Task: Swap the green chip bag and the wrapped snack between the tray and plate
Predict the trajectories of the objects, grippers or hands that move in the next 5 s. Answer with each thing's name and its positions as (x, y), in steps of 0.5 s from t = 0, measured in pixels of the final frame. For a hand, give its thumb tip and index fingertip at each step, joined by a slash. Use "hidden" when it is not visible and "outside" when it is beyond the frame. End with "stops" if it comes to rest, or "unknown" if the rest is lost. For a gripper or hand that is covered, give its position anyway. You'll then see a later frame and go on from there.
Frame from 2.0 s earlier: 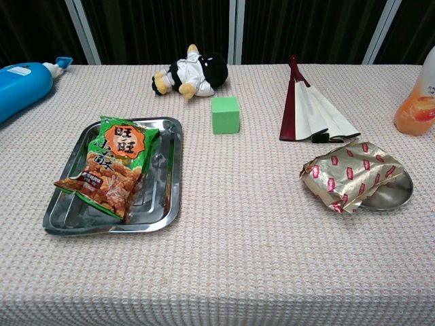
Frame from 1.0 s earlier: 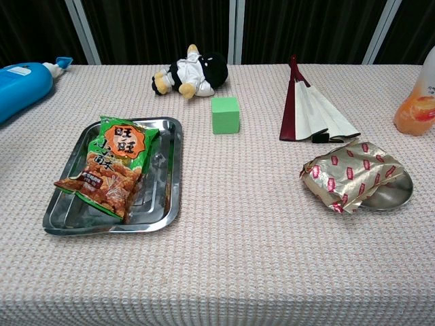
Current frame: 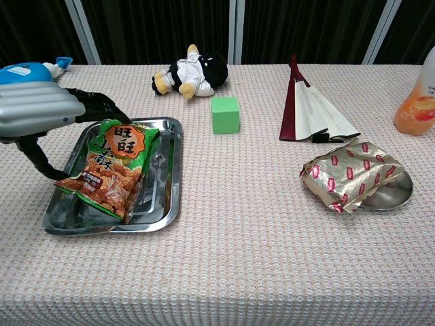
green chip bag: (111, 168) (117, 169) (120, 164) (139, 147) (195, 140) (239, 139) (240, 134) (233, 139) (220, 146) stops
green cube: (225, 115) (225, 115) (225, 115) (225, 115) hidden hidden hidden (223, 105) (221, 103) stops
left robot hand: (67, 177)/(130, 123) (76, 182)/(154, 138) (92, 179)/(150, 151) (118, 159)/(162, 136) (177, 151)/(215, 126) (223, 149)/(257, 125) (228, 144)/(258, 122) (223, 145)/(268, 109) (166, 135)/(219, 85) (47, 122)/(94, 53) outside

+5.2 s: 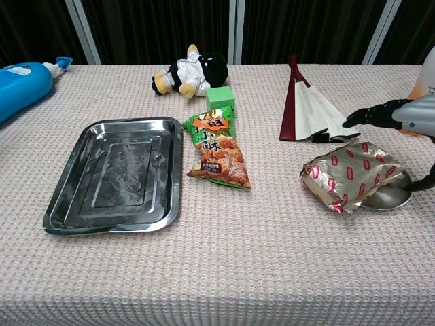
green chip bag: (217, 147) (217, 147) (217, 147) (217, 147) (217, 147) (217, 147) (217, 148) (220, 148) (244, 122) (327, 112) (406, 170)
gold and red wrapped snack: (349, 175) (349, 175) (339, 156) (277, 170) (239, 200) (234, 206) stops
round steel plate: (368, 179) (379, 185) (389, 191) stops
right robot hand: (404, 188)/(344, 125) (371, 189)/(323, 145) (353, 171)/(322, 131) (291, 185)/(260, 141) (272, 200)/(211, 135) (262, 174)/(197, 115) (249, 159)/(186, 114) (243, 164)/(192, 135) (262, 135)/(230, 114) (348, 114)/(310, 98) (432, 164)/(380, 148)

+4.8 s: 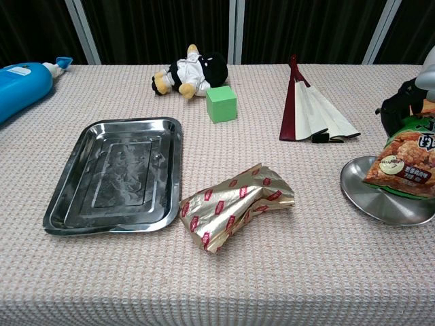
green chip bag: (412, 153) (398, 196) (392, 187) stops
gold and red wrapped snack: (234, 204) (234, 204) (234, 204) (234, 204) (234, 204) (235, 206) (237, 208) (237, 206) (244, 210) (249, 214) (248, 217)
left robot hand: outside outside outside (44, 181)/(115, 78) (124, 199)/(207, 130) (190, 211)/(280, 173) (205, 202)/(294, 179) (207, 198)/(292, 183) (217, 205)/(293, 199) (224, 211)/(286, 208) (223, 214)/(279, 207)
right robot hand: (434, 141)/(391, 137) (427, 197)/(362, 164) outside outside outside outside outside outside outside outside outside

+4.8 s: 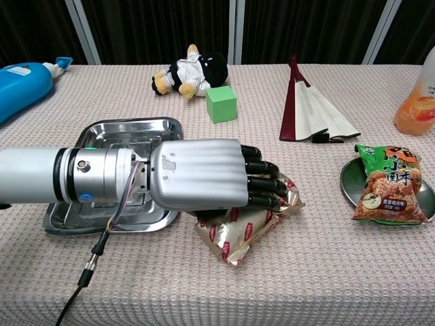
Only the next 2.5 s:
gold and red wrapped snack: (247, 215) (249, 219) (222, 160) (151, 147) (135, 156) (134, 158)
left robot hand: (224, 213)/(279, 209) (222, 215)/(279, 205) (192, 160)/(243, 143) (123, 147)/(170, 131) (88, 128)/(143, 89) outside

